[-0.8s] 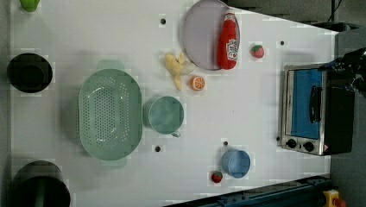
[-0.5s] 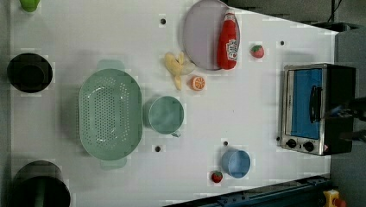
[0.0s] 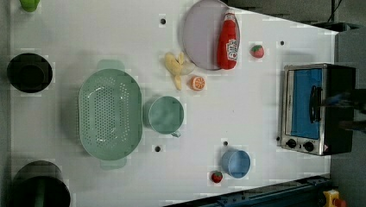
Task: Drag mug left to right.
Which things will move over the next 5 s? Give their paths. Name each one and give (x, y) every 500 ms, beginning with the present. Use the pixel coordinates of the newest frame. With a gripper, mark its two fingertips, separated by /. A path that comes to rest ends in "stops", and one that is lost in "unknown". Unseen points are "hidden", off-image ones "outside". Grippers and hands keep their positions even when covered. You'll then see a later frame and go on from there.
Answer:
green mug: (164, 116) (164, 116) (164, 116) (164, 116) (164, 116) (164, 116) (168, 117) (181, 116) (193, 112) (204, 109) (219, 106)
black robot gripper: (320, 103)/(339, 125) (229, 118)/(232, 112) (190, 120)/(192, 117) (178, 123)/(183, 119) (169, 125)/(178, 121) (169, 125)/(180, 122) (177, 119)/(185, 118) (189, 114)/(195, 113) (199, 111)/(206, 110) (209, 110)/(216, 109) (221, 108)/(229, 107)

